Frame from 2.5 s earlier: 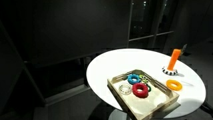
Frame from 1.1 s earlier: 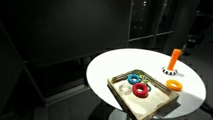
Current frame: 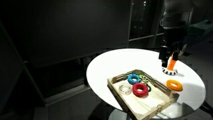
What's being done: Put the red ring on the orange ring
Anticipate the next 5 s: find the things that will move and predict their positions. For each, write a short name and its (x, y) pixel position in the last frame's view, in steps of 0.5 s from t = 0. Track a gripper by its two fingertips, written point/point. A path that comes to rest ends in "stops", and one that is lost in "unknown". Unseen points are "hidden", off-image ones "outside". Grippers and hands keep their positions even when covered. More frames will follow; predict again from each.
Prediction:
gripper: (175, 61)/(165, 67) (174, 62)/(164, 69) (171, 64)/(161, 70) (161, 72)/(151, 78) (159, 77)/(149, 83) (159, 80)/(149, 86) (156, 81)/(146, 88) (154, 82)/(144, 89) (153, 83)/(143, 89) (152, 84)/(144, 89) (149, 86)/(146, 88)

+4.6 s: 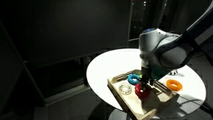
red ring: (142, 90) (142, 88) (144, 80) (158, 76) (170, 74) (177, 78) (178, 82) stops
gripper: (151, 85)/(145, 89) (149, 85)/(145, 87) (150, 77)/(147, 79) (165, 74)/(161, 76) (177, 74)/(173, 75) (186, 78)/(181, 79) (187, 81)/(182, 82) (184, 81)/(180, 82) (187, 79)/(176, 82) (190, 75)/(177, 79) (192, 72)/(179, 77)

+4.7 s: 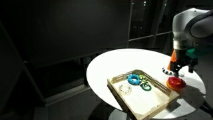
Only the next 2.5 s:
gripper: (191, 73)/(178, 77) (193, 70)/(181, 75) (193, 59)/(181, 63) (194, 47)/(182, 51) stops

